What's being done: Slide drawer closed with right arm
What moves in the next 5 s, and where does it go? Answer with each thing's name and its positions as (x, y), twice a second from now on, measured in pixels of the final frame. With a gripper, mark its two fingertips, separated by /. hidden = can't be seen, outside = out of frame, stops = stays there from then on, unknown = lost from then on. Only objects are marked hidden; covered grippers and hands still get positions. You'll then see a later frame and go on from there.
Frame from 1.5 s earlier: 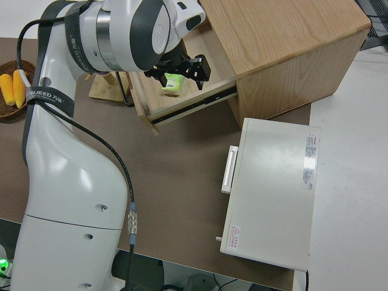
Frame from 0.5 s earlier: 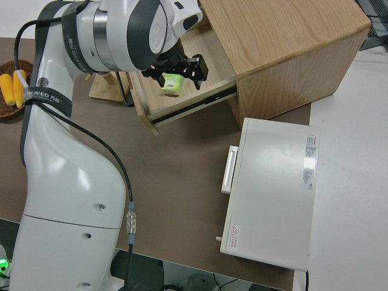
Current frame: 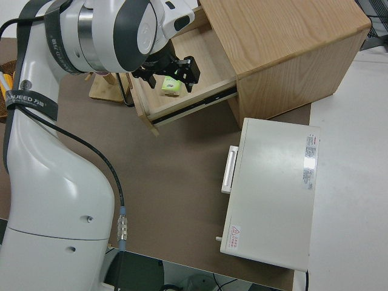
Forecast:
black robot gripper: (153, 88)/(190, 92) (159, 88)/(184, 93) (165, 89)/(178, 94) (163, 89)/(168, 94) (145, 87)/(150, 91) (127, 85)/(131, 89) (109, 84)/(109, 87) (99, 86)/(97, 89) (100, 91)/(97, 95) (101, 96)/(97, 100) (110, 94)/(104, 98)

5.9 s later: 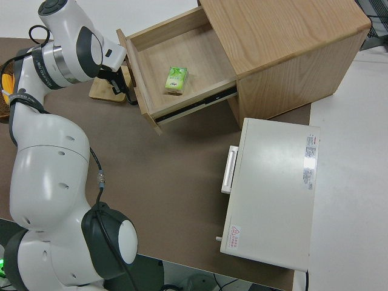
wooden drawer with black handle: (181, 69) (190, 65) (199, 61) (214, 55) (229, 49) (242, 43) (253, 39) (259, 36) stops
small green carton: (176, 80) (186, 76) (195, 73) (210, 67) (223, 61) (234, 57) hidden hidden hidden hidden hidden
black robot gripper: (126, 90)/(117, 94) (135, 86)/(126, 90) (144, 82)/(135, 87) (161, 81)/(152, 85) (177, 78)/(169, 82) (192, 76)/(183, 80) (203, 75)/(195, 79) (210, 75)/(203, 79) (214, 75)/(206, 79) (214, 75)/(206, 79) (208, 75)/(200, 79)

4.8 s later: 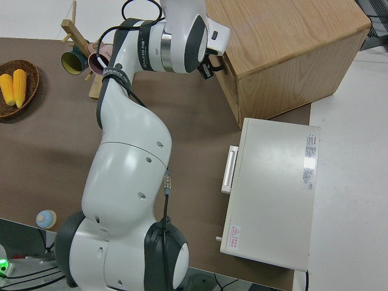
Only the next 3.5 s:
black robot gripper: (214, 75)/(206, 79) (199, 76)/(191, 80) (184, 76)/(176, 82) (173, 78)/(168, 83) (173, 82)/(177, 87) (173, 86)/(186, 90) (173, 88)/(195, 91) (171, 87)/(202, 90)

